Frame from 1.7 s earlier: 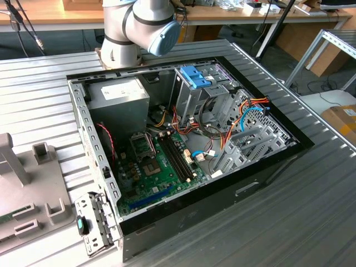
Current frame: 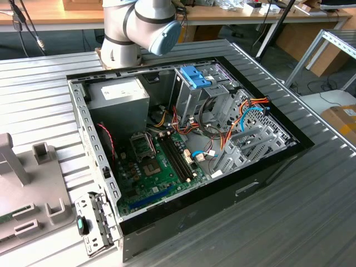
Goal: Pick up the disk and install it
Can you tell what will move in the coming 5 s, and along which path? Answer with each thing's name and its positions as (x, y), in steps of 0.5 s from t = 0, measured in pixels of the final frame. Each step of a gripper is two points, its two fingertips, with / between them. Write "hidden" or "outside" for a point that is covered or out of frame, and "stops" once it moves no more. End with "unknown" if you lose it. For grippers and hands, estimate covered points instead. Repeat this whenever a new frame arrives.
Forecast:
hard disk in blue caddy: hidden hidden hidden hidden (2, 68) (3, 66) (4, 62) (5, 56) (8, 47) (10, 44) (12, 41)

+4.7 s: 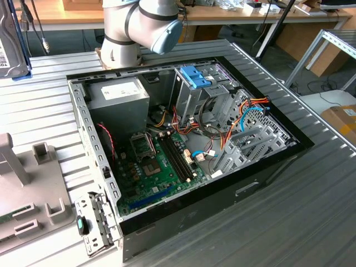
hard disk in blue caddy: (11, 42) (14, 39) (16, 38) (16, 37) (19, 36) (23, 35) (26, 34) (31, 33) (35, 32) (36, 32) (38, 32)

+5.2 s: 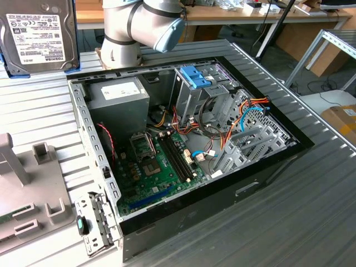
hard disk in blue caddy: (38, 32) (45, 31) (50, 31) (54, 31) (59, 30) (64, 30) (73, 30) (85, 30) (97, 30) (105, 30) (112, 30)

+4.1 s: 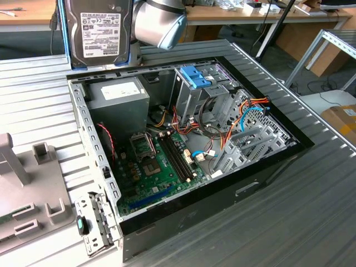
hard disk in blue caddy: (99, 29) (106, 30) (113, 30) (121, 31) (128, 31) (129, 32) (131, 33) (132, 34) (134, 36) (136, 37) (138, 39)
gripper: outside outside outside outside outside outside/(121, 5) outside/(121, 6) outside/(121, 6) outside/(123, 7) (119, 2)/(127, 11) (120, 3)/(127, 12)

